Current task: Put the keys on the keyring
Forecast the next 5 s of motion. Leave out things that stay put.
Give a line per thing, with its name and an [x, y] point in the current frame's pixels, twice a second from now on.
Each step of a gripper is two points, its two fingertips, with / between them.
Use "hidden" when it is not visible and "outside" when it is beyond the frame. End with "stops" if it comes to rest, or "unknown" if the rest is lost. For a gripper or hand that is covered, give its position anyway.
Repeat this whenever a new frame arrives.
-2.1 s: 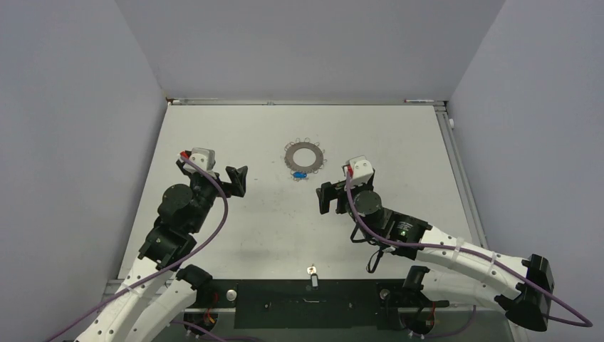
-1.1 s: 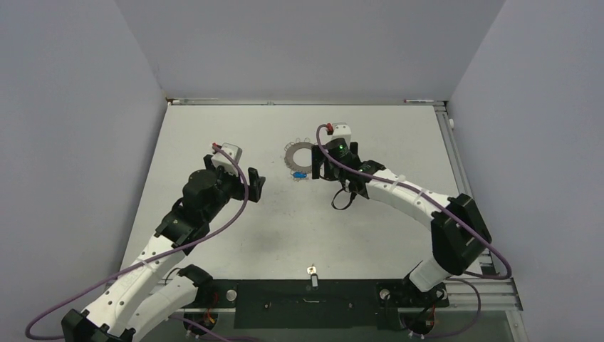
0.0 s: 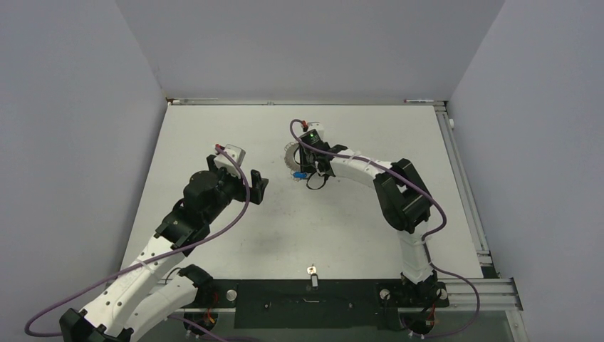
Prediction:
metal ring disc with small keyrings: [304, 157] [304, 157] [304, 157] [304, 157] [304, 157] [303, 157] [303, 159] [304, 166] [305, 175] [297, 187] [298, 221]
key with blue tag: [299, 176] [299, 176] [299, 176] [299, 176] [299, 176] [299, 176] [299, 176] [296, 181] [287, 193] [293, 211] [304, 247]
robot's left gripper: [238, 168]/[267, 179] [238, 168]/[267, 180] [239, 168]/[267, 180] [239, 169]/[268, 180] [239, 169]/[268, 180] [239, 169]/[268, 180] [239, 169]/[268, 180] [239, 169]/[268, 181] [239, 167]/[267, 180] [245, 165]/[271, 180] [254, 169]/[275, 183]
robot's right gripper: [305, 168]/[312, 167] [308, 169]/[315, 168] [307, 168]/[315, 167] [309, 165]/[317, 163] [311, 169]/[317, 167] [312, 169]/[317, 168] [313, 168]/[315, 168] [309, 168]/[311, 168] [301, 158]/[303, 158] [294, 169]/[295, 168] [301, 182]/[303, 179]

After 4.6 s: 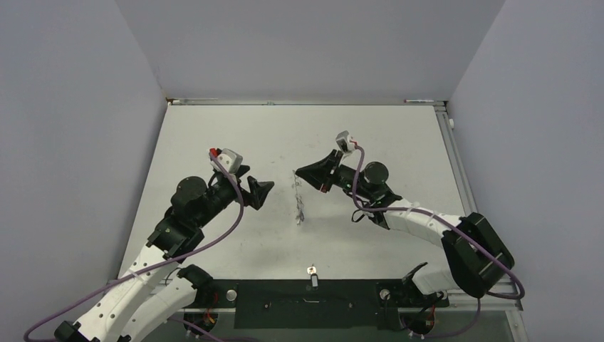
metal ring disc with small keyrings: [297, 196] [298, 231] stops
key with blue tag: [299, 219] [306, 258] stops
robot's left gripper: [249, 167]/[273, 182] [247, 167]/[270, 179] [236, 168]/[262, 177] [237, 169]/[263, 177] [238, 169]/[263, 178] [239, 169]/[264, 178] [240, 169]/[264, 179] [240, 169]/[265, 179] [244, 170]/[268, 181] [262, 179]/[283, 195] [262, 179]/[282, 195]
robot's right gripper: [296, 172]/[297, 170] [299, 174]/[302, 170] [297, 203]/[308, 193] [300, 212]/[311, 206] [306, 212]/[315, 210] [318, 219]/[330, 218] [316, 228]/[328, 226] [321, 224]/[327, 222] [326, 213]/[340, 210] [327, 224]/[337, 221] [323, 224]/[330, 221]

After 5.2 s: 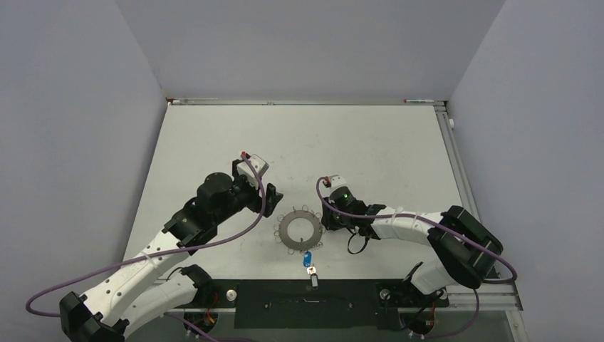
metal ring disc with small keyrings: [300, 230] [297, 230] [294, 231] [302, 224] [312, 217] [299, 217] [293, 214] [288, 218] stops
key with blue tag: [307, 257] [305, 258] [302, 260] [302, 255] [312, 246] [297, 243] [304, 244] [299, 248] [302, 249] [294, 253] [292, 252]
robot's left gripper: [261, 178]/[282, 194] [260, 178]/[281, 194] [260, 176]/[281, 193] [266, 178]/[285, 202] [268, 179]/[285, 207] [272, 188]/[283, 211] [281, 206]/[284, 222] [281, 205]/[283, 218] [281, 207]/[282, 215] [281, 207]/[282, 212] [280, 207]/[281, 210]
robot's right gripper: [323, 221]/[327, 220] [322, 224]/[324, 223] [319, 222]/[321, 220] [315, 212]/[317, 210] [310, 209]/[312, 207] [305, 202]/[307, 200] [300, 200]/[302, 198] [289, 206]/[290, 203] [286, 206]/[287, 204] stops

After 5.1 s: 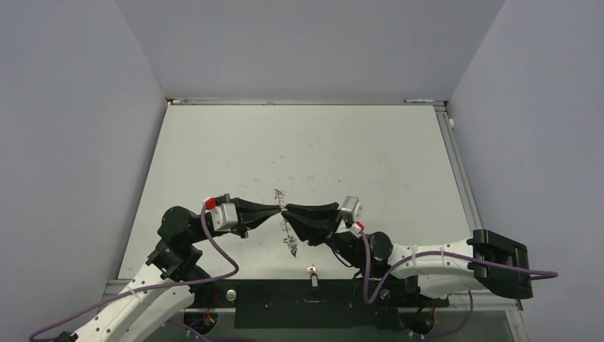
metal ring disc with small keyrings: [285, 219] [278, 211] [272, 202] [267, 199] stops
key with blue tag: [293, 250] [282, 242] [287, 230] [287, 221] stops
key with black tag: [313, 276] [313, 276] [313, 276] [313, 276] [313, 276] hidden hidden hidden hidden [305, 252] [305, 250]
robot's left gripper: [280, 206]/[281, 209] [275, 195]/[276, 198] [268, 189]/[270, 192] [264, 186]/[266, 188] stops
robot's right gripper: [282, 211]/[286, 204] [299, 199]/[313, 184] [302, 205]/[326, 196] [308, 227]/[327, 225] [304, 254]/[320, 254] [306, 262]/[315, 262] [307, 264]/[316, 264] [310, 265]/[315, 265] [308, 254]/[311, 254] [309, 239]/[315, 237] [312, 241]/[320, 238]

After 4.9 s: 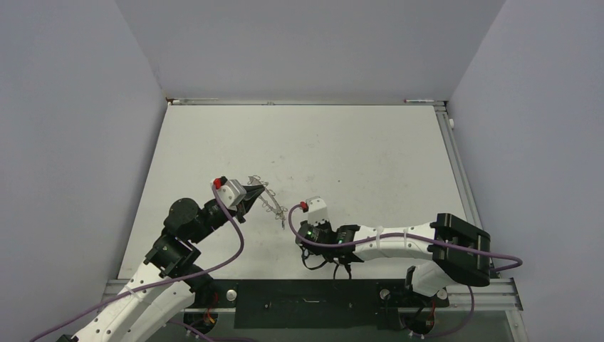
key with black tag: [305, 250] [306, 250] [307, 250] [307, 248] [306, 242] [306, 243] [306, 243] [306, 242] [309, 234] [312, 225] [309, 218]
robot's right gripper: [311, 240]/[318, 237] [313, 242]/[323, 240] [312, 242]/[321, 241] [313, 241]/[315, 240] [318, 234]/[321, 233] [311, 234]/[320, 231] [310, 238]/[316, 236] [312, 239]/[315, 238] [311, 237]/[313, 236] [312, 223]/[314, 222] [311, 212]/[312, 210]

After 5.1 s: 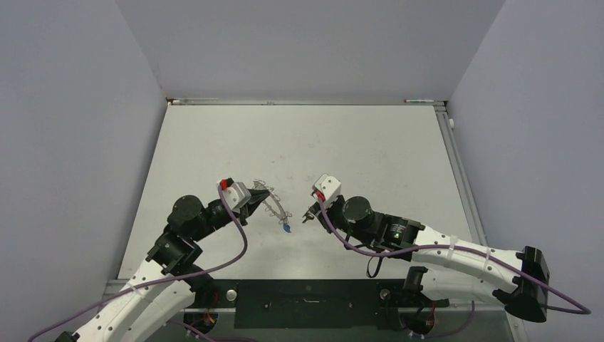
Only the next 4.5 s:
metal ring disc with small keyrings: [273, 201] [277, 205] [282, 209] stops
key with blue tag: [287, 228] [289, 233] [291, 237] stops
key with black tag: [309, 216] [303, 211] [297, 207] [289, 205] stops
robot's left gripper: [268, 191]/[269, 193] [275, 196]/[276, 198] [278, 198]/[279, 200] stops
robot's right gripper: [310, 209]/[312, 206] [308, 196]/[309, 194] [295, 203]/[296, 200] [290, 203]/[291, 200] [286, 200]/[287, 197] stops

